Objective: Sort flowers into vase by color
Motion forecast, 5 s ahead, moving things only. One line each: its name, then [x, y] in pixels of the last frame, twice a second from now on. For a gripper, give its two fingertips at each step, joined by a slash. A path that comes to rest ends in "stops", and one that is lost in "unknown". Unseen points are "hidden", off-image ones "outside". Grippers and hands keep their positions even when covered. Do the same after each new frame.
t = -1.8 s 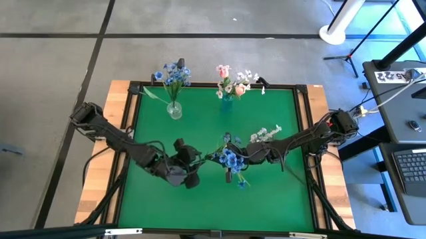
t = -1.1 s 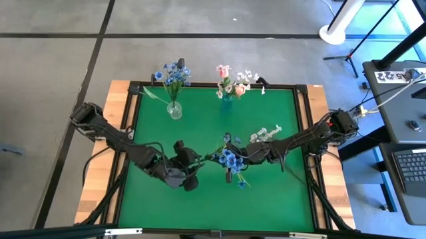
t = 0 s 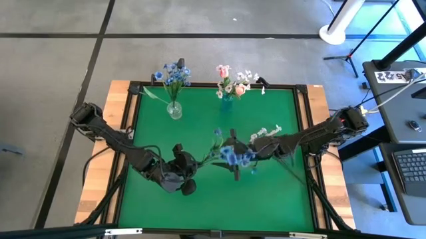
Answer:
blue flower stem: [226, 154] [218, 147] [197, 131] [180, 120] [174, 102] [170, 91] [165, 82] [166, 87] [169, 100] [170, 105] [170, 106]
robot's left gripper: [203, 164]/[203, 164] [198, 162]/[198, 162] [184, 145]/[184, 145] [189, 150]/[189, 150] [186, 115]/[186, 115] [174, 103]/[175, 103] [170, 96]/[170, 96] [172, 98]/[173, 99] [171, 100]/[176, 103] [165, 107]/[172, 110] [165, 120]/[172, 125]
robot's right gripper: [211, 163]/[210, 150] [238, 162]/[233, 140] [262, 144]/[260, 123] [253, 146]/[253, 129] [252, 147]/[252, 131] [252, 149]/[252, 133] [250, 150]/[250, 134] [248, 152]/[248, 136] [248, 151]/[248, 135] [248, 151]/[248, 135] [251, 149]/[254, 135]

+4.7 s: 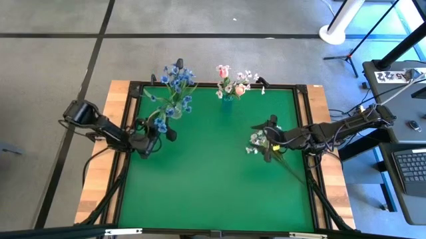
blue flower stem: [170, 106] [169, 106] [169, 107] [169, 107] [169, 107] [169, 107] [170, 104] [170, 100] [172, 97] [174, 94] [175, 92]
white blossom stem: [272, 149] [272, 149] [272, 149] [271, 149] [263, 147] [240, 127] [252, 124] [263, 121] [261, 122] stops
robot's left gripper: [162, 110]/[170, 113] [168, 131]/[174, 137] [175, 150]/[177, 158] [178, 154]/[179, 162] [178, 154]/[179, 162] [184, 157]/[186, 165] [218, 139]/[222, 147] [222, 110]/[230, 117] [220, 98]/[230, 106] [221, 93]/[232, 101] [223, 91]/[233, 99]
robot's right gripper: [248, 144]/[250, 129] [259, 153]/[263, 140] [280, 158]/[289, 150] [282, 167]/[291, 160] [278, 162]/[279, 161] [246, 147]/[246, 147] [251, 135]/[251, 135] [253, 136]/[253, 136] stops

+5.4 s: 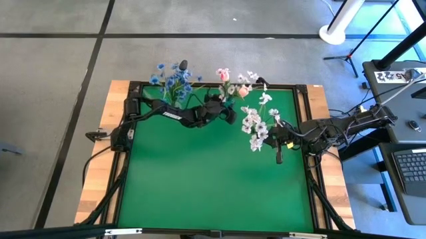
white blossom stem: [260, 123] [263, 128] [266, 133] [277, 152] [278, 173] [272, 158] [270, 154] [265, 155] [266, 148] [267, 152] [264, 153]
teal vase with pink flowers: [227, 105] [226, 118] [225, 130] [227, 135] [231, 141] [232, 152] [230, 157] [231, 158] [231, 155] [230, 153] [228, 151]
robot's left gripper: [227, 97]/[234, 103] [233, 122]/[239, 130] [229, 134]/[235, 143] [227, 130]/[233, 137] [233, 133]/[238, 141] [235, 142]/[239, 152] [234, 145]/[237, 155] [235, 145]/[238, 156] [233, 145]/[236, 155] [233, 143]/[236, 152] [229, 139]/[234, 148]
robot's right gripper: [254, 138]/[254, 138] [253, 138]/[253, 138] [241, 142]/[241, 142] [258, 155]/[258, 155] [257, 166]/[257, 166] [249, 149]/[249, 149] [248, 147]/[248, 147] [243, 151]/[243, 151] [243, 145]/[243, 145] stops

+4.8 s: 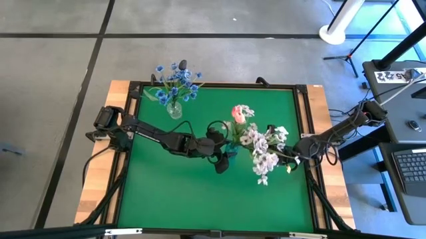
white blossom stem: [265, 153] [263, 152] [259, 150] [254, 148] [250, 147] [246, 146] [247, 140] [238, 125] [223, 111] [220, 110] [222, 107]
teal vase with pink flowers: [230, 153] [226, 147] [227, 147] [229, 150] [230, 152] [229, 152] [228, 148] [221, 136] [210, 125] stops
robot's left gripper: [232, 143]/[236, 153] [227, 134]/[232, 144] [229, 137]/[234, 146] [231, 140]/[236, 150] [235, 142]/[239, 152] [235, 142]/[239, 152] [235, 139]/[239, 149] [228, 125]/[234, 134] [212, 113]/[219, 119] [212, 113]/[219, 119] [210, 117]/[219, 126]
robot's right gripper: [244, 145]/[244, 145] [244, 145]/[244, 145] [242, 144]/[242, 144] [240, 143]/[240, 143] [236, 147]/[236, 147] [237, 147]/[237, 147] [238, 151]/[240, 141] [257, 146]/[261, 131] [270, 143]/[275, 129] stops

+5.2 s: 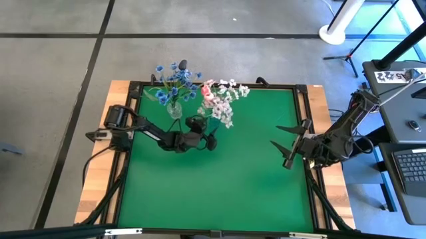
robot's left gripper: [209, 119]/[218, 128] [210, 148]/[214, 156] [185, 142]/[185, 142] [177, 133]/[177, 133] [168, 128]/[168, 128] [167, 130]/[167, 130] stops
robot's right gripper: [270, 141]/[276, 128] [265, 155]/[267, 144] [278, 141]/[278, 141] [280, 140]/[280, 140] [276, 141]/[276, 141] [269, 131]/[269, 131] [268, 131]/[268, 131] [269, 127]/[269, 127] stops

